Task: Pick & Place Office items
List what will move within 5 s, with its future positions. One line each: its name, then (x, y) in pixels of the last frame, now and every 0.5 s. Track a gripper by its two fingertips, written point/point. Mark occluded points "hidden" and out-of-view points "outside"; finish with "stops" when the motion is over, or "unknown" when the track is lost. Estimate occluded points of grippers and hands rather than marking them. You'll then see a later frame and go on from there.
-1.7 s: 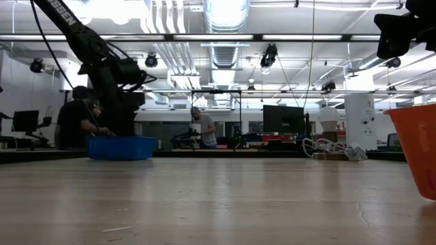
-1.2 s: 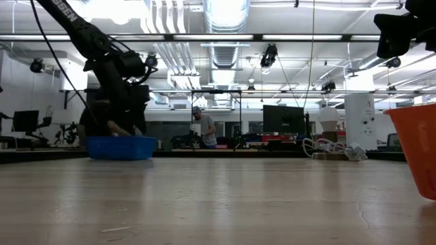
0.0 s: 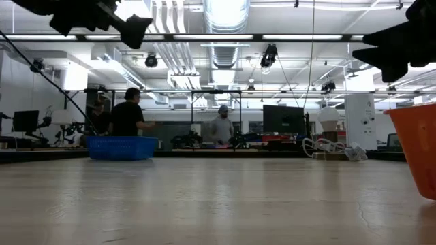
robot's left gripper: (153, 23)/outside outside outside (57, 12)/outside (88, 36)/(18, 11) (89, 54)/(21, 33) (88, 57)/(20, 35) (97, 55)/(39, 36) (101, 59)/(47, 38) (112, 69)/(72, 50) (110, 51)/(64, 29)
robot's right gripper: (362, 41)/(353, 54) outside/(402, 6) outside/(386, 2) (394, 10)/(362, 28) (362, 38)/(343, 52) (359, 59)/(342, 70) (374, 32)/(352, 45) (359, 48)/(344, 58) (359, 48)/(344, 58) (345, 55)/(338, 63) (358, 51)/(343, 62)

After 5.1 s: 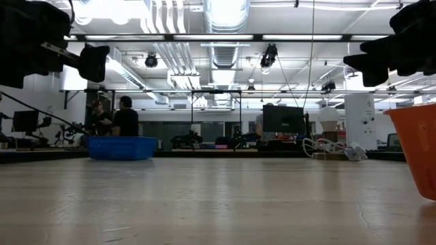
robot's left gripper: (108, 50)/(62, 27) (105, 60)/(54, 38) (117, 63)/(72, 43) (102, 47)/(52, 25) (111, 55)/(74, 34) (115, 59)/(84, 38) (115, 59)/(85, 41) (117, 55)/(92, 39) (113, 56)/(82, 39) (104, 49)/(62, 30) (100, 47)/(53, 25)
robot's right gripper: (358, 51)/(343, 62) (384, 41)/(358, 56) (411, 30)/(376, 49) (375, 42)/(354, 56) (364, 48)/(348, 61) (364, 48)/(348, 60) (362, 50)/(347, 60) (362, 52)/(347, 60) (362, 51)/(347, 60) (363, 48)/(348, 51) (354, 57)/(343, 66)

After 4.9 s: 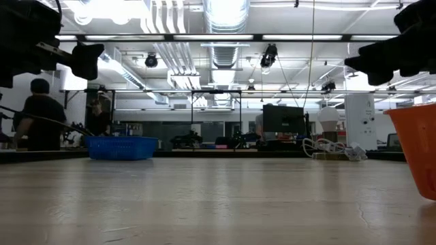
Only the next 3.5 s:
robot's left gripper: (103, 49)/(59, 28) (88, 43)/(28, 17) (108, 52)/(70, 32) (104, 49)/(62, 28) stops
robot's right gripper: (360, 49)/(346, 59) (352, 54)/(342, 63) (353, 56)/(343, 65) (353, 59)/(343, 66) stops

